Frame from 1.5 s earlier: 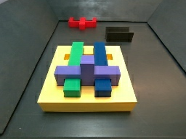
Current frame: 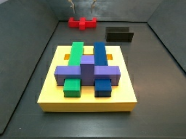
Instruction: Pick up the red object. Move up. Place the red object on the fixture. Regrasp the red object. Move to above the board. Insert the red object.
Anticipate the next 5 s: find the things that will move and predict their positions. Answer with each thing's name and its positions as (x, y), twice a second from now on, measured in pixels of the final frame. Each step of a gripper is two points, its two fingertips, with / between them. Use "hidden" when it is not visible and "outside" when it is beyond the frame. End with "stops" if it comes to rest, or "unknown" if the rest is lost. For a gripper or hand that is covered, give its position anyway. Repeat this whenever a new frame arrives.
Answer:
red three-pronged block: (83, 23) (83, 23) (83, 23) (82, 23) (81, 24) (80, 23) (80, 23) (81, 21) (83, 16) (87, 13) (94, 12)
robot gripper: (74, 13)/(92, 13) (74, 19)/(91, 19) (74, 25)/(90, 25) (75, 27)/(87, 27) (77, 28)/(85, 28) (76, 27)/(84, 27) (76, 27)/(84, 27) (77, 25)/(85, 25) (79, 20)/(87, 20) (83, 16)/(92, 16) (90, 12)/(98, 13)

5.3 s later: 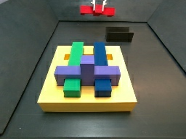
red three-pronged block: (98, 11) (104, 10) (111, 12) (117, 13) (122, 14) (127, 16) (131, 17) (130, 18) (126, 21) (123, 25) (121, 28)
robot gripper: (94, 10)/(103, 11) (101, 8)/(110, 9) (108, 7)/(117, 7) (114, 8)/(124, 8) (120, 9)/(130, 8) (126, 11)/(135, 9) (130, 12)/(139, 10) (129, 13)/(138, 11) (124, 18)/(133, 17) (120, 24)/(129, 24) (115, 27)/(130, 28)

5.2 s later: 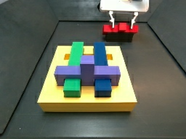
robot gripper: (113, 28)/(131, 29) (112, 28)/(132, 29) (115, 23)/(136, 25) (117, 21)/(137, 23) (117, 19)/(136, 21) (116, 21)/(135, 21) (115, 24)/(134, 24) (114, 26)/(133, 27) (113, 27)/(131, 28) (113, 28)/(130, 28) (116, 28)/(127, 29)

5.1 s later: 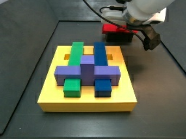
red three-pronged block: (120, 28) (118, 28) (119, 28) (120, 22) (124, 0) hidden hidden (98, 2) (93, 12) (88, 23) (86, 30)
robot gripper: (117, 28)/(126, 29) (116, 28)/(125, 29) (117, 28)/(126, 29) (117, 27)/(126, 28) outside outside outside outside outside outside (78, 23)/(93, 22)

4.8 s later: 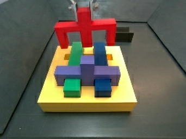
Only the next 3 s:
red three-pronged block: (85, 29) (88, 32) (91, 36) (89, 37) (86, 37) (87, 40) (88, 43)
robot gripper: (77, 21)/(92, 21) (80, 26)/(95, 25) (83, 30)/(98, 29) (81, 30)/(96, 30) (79, 31)/(93, 31) (80, 34)/(94, 34) (81, 38)/(94, 38)

